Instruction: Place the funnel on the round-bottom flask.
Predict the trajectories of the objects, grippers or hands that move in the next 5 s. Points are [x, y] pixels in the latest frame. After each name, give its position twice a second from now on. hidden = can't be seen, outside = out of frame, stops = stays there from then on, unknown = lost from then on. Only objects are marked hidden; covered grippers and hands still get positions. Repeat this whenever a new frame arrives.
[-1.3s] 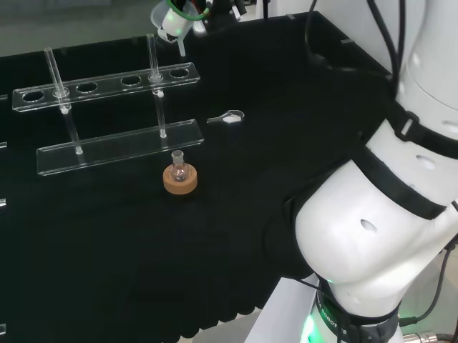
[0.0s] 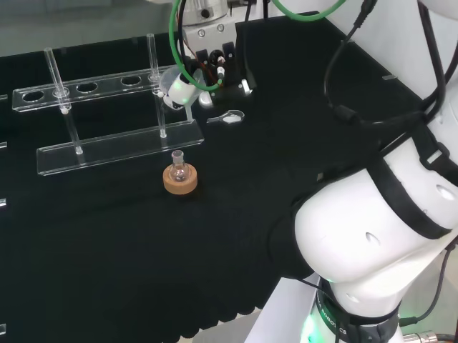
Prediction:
translucent plastic funnel: [182, 88] [173, 104] [169, 111] [171, 115] [172, 119] [176, 120] [180, 119] [179, 119] [176, 119] [173, 125] [171, 129]
robot's hand: [179, 89] [178, 107] [165, 111] [167, 115] [170, 115] [173, 119] [176, 119] [175, 118] [179, 121] [175, 125] [166, 129]

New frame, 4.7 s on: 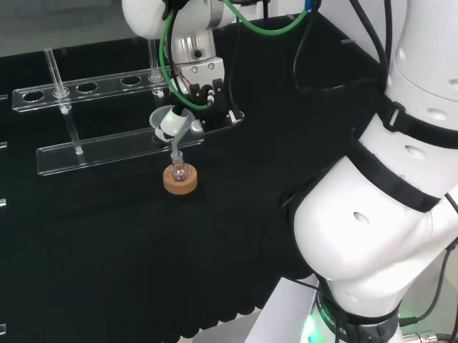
translucent plastic funnel: [172, 127] [171, 130] [171, 132] [177, 136] [178, 138] [178, 139] [177, 140] stops
robot's hand: [167, 127] [167, 129] [166, 132] [172, 136] [180, 140] [172, 139] [171, 140] [177, 142] [177, 141] [171, 140] [159, 125]

